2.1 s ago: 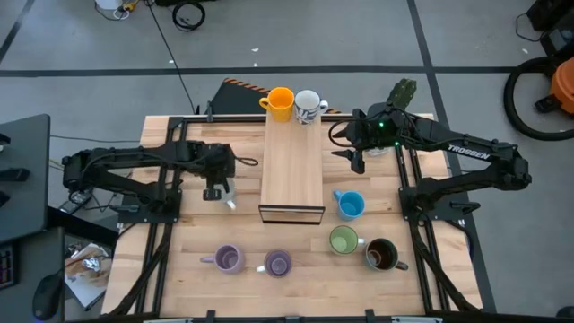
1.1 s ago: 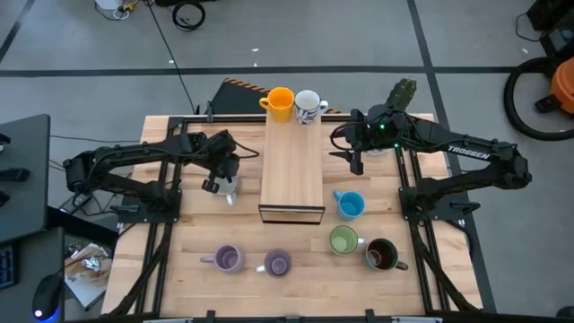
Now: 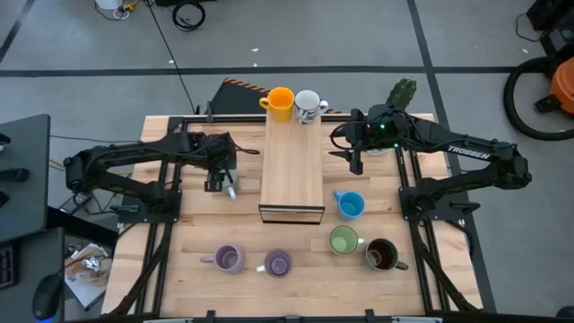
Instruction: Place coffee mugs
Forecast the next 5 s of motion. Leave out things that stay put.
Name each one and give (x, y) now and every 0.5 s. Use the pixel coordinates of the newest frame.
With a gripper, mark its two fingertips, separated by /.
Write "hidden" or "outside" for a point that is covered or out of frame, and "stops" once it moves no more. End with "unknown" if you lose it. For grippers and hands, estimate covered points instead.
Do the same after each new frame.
grey-green mug with white interior: (226, 179) (226, 179) (226, 179) (226, 179) (226, 178) (228, 177) (229, 176) (229, 176) (220, 183) (212, 190) (209, 196)
robot's left gripper: (226, 161)/(226, 173) (223, 178)/(227, 189) (224, 202)/(230, 209) (226, 205)/(234, 209) (229, 199)/(239, 203) (232, 194)/(241, 198) (235, 192)/(241, 195) (232, 197)/(234, 198) (229, 201)/(229, 201) (231, 207)/(231, 207) (207, 183)/(212, 187)
robot's right gripper: (328, 153)/(329, 138) (328, 150)/(329, 135) (327, 154)/(328, 139) (326, 161)/(326, 146) (325, 164)/(325, 148) (325, 165)/(325, 149) (325, 169)/(324, 153) stops

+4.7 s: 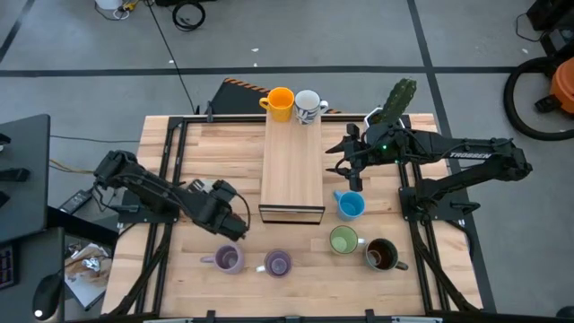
grey-green mug with white interior: (208, 193) (209, 198) (209, 198) (209, 198) (215, 187) (221, 176) (234, 164) (260, 154) (277, 156) (282, 156) (285, 156)
robot's left gripper: (217, 199)/(218, 199) (200, 177)/(207, 183) (194, 179)/(202, 184) (199, 182)/(205, 187) (209, 182)/(210, 183) (214, 163)/(215, 164) (223, 150)/(223, 151) (252, 138)/(252, 138) (273, 141)/(274, 142) (278, 135)/(279, 141) (281, 130)/(282, 138)
robot's right gripper: (326, 170)/(325, 154) (325, 171)/(325, 156) (325, 174)/(324, 158) (325, 174)/(324, 159) (322, 175)/(321, 160) (322, 170)/(321, 155) (324, 167)/(324, 152) (335, 165)/(336, 150) (329, 169)/(330, 155) (324, 170)/(324, 155) (316, 164)/(316, 150)

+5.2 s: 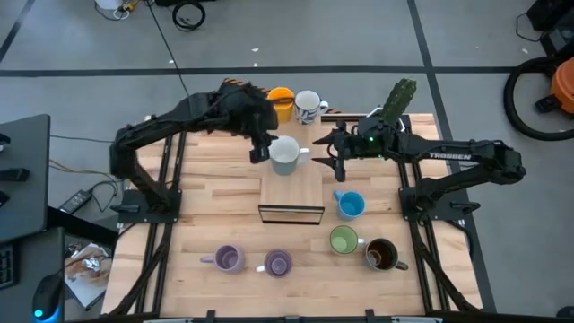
grey-green mug with white interior: (286, 155) (285, 155) (285, 155) (284, 154) (283, 150) (288, 146) (296, 141) (304, 136) (309, 132) stops
robot's left gripper: (276, 129)/(277, 137) (259, 141)/(261, 148) (262, 157)/(264, 165) (258, 173)/(260, 180) (259, 183)/(260, 191) stops
robot's right gripper: (312, 159)/(313, 145) (303, 157)/(304, 143) (299, 157)/(299, 147) (298, 153)/(298, 145) (298, 149)/(299, 145) (300, 144)/(300, 141) (311, 141)/(312, 138) (320, 135)/(320, 132) (325, 130)/(325, 127) (325, 131)/(325, 128) (325, 128)/(325, 122)

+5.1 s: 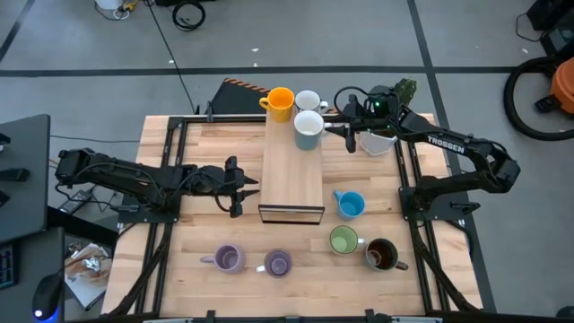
robot's left gripper: (258, 183)/(260, 190) (258, 184)/(259, 191) (254, 193)/(254, 201) (235, 222)/(236, 228) (227, 244)/(229, 251) (212, 260)/(214, 266) (204, 259)/(206, 266) (203, 258)/(204, 265) (197, 258)/(199, 265) (198, 250)/(201, 264) (194, 250)/(197, 264)
robot's right gripper: (325, 129)/(325, 122) (325, 130)/(326, 117) (332, 129)/(334, 112) (347, 130)/(350, 111) (346, 153)/(345, 133) (341, 164)/(337, 145) (337, 162)/(333, 143) stops

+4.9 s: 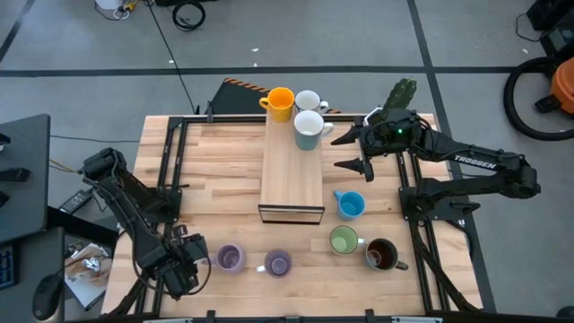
lavender mug: (230, 258) (231, 258) (231, 258) (231, 258) (231, 256) (231, 254) (229, 252) (226, 243) (230, 226) (231, 200) (234, 167)
robot's left gripper: (193, 251)/(196, 264) (202, 256)/(205, 269) (208, 254)/(212, 267) (213, 253)/(217, 264) (215, 257)/(217, 262) (215, 256)/(216, 259) (214, 255)/(215, 257) (209, 243)/(210, 246) (216, 225)/(216, 228) (218, 198)/(218, 201) (219, 168)/(220, 171)

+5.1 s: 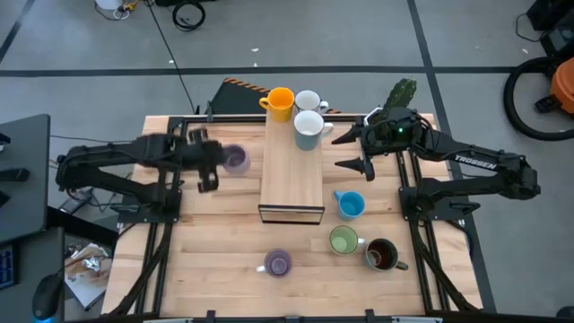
lavender mug: (234, 160) (248, 135) (261, 132) (267, 132) (270, 132) (273, 134) (275, 133) stops
robot's left gripper: (219, 159)/(220, 162) (232, 136)/(233, 139) (246, 129)/(246, 132) (253, 128)/(253, 131) (256, 127)/(255, 130) (260, 131)/(259, 133) (263, 130)/(263, 132) (265, 128)/(265, 131) (268, 125)/(267, 132) (268, 126)/(268, 133) (265, 122)/(264, 134)

